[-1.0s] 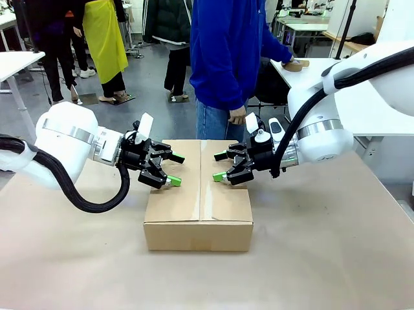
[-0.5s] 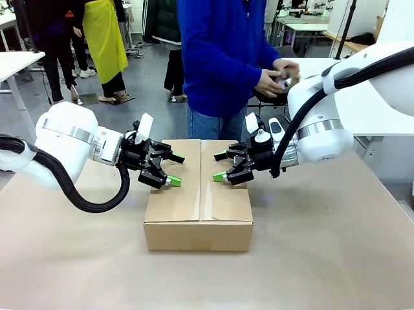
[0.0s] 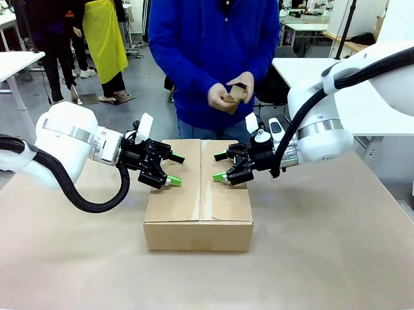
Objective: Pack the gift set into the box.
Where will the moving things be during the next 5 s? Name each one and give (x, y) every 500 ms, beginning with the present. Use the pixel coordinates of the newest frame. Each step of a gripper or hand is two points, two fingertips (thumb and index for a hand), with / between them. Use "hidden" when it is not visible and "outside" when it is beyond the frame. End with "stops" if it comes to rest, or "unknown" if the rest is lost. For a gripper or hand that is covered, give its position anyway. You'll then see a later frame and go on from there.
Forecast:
brown packing tape strip: (234, 99) (222, 124) (211, 149) (206, 164) (203, 178) (204, 179) (203, 180) (203, 181) (203, 181) (203, 182) (203, 184)
hand on the left: (235, 100)/(237, 105) (221, 142)/(217, 147) (207, 185)/(197, 189) (202, 215)/(191, 220) (200, 242)/(190, 249) (225, 227)/(207, 237) (228, 203)/(209, 230) (228, 179)/(211, 217) (225, 160)/(209, 193) (227, 145)/(209, 175) (227, 134)/(209, 164)
hand on the right: (228, 83)/(245, 101) (223, 87)/(233, 105) (218, 92)/(222, 109) (214, 100)/(217, 117) (210, 110)/(214, 127) (206, 112)/(214, 128) (204, 112)/(213, 128) (202, 113)/(213, 129) (202, 116)/(213, 131) (205, 115)/(213, 132) (207, 115)/(213, 132)

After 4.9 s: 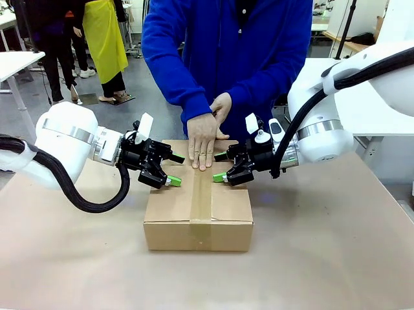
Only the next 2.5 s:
brown packing tape strip: (203, 183) (203, 187) (202, 192) stops
hand on the left: (229, 136)/(209, 167) (219, 127)/(209, 152) (211, 132)/(210, 141) (213, 126)/(218, 138) outside outside
hand on the right: (207, 112)/(213, 131) (206, 124)/(211, 136) (207, 132)/(213, 139) (228, 128)/(228, 138) (243, 135)/(244, 143) (257, 145)/(261, 149)
robot's left gripper: (181, 184)/(185, 161) (181, 184)/(185, 161) (181, 184)/(185, 161) (181, 184)/(185, 161) (181, 184)/(185, 161) (120, 133)/(126, 109)
robot's right gripper: (215, 160)/(214, 178) (215, 160)/(214, 178) (215, 160)/(214, 178) (215, 160)/(213, 178) (215, 160)/(213, 178) (289, 122)/(287, 142)

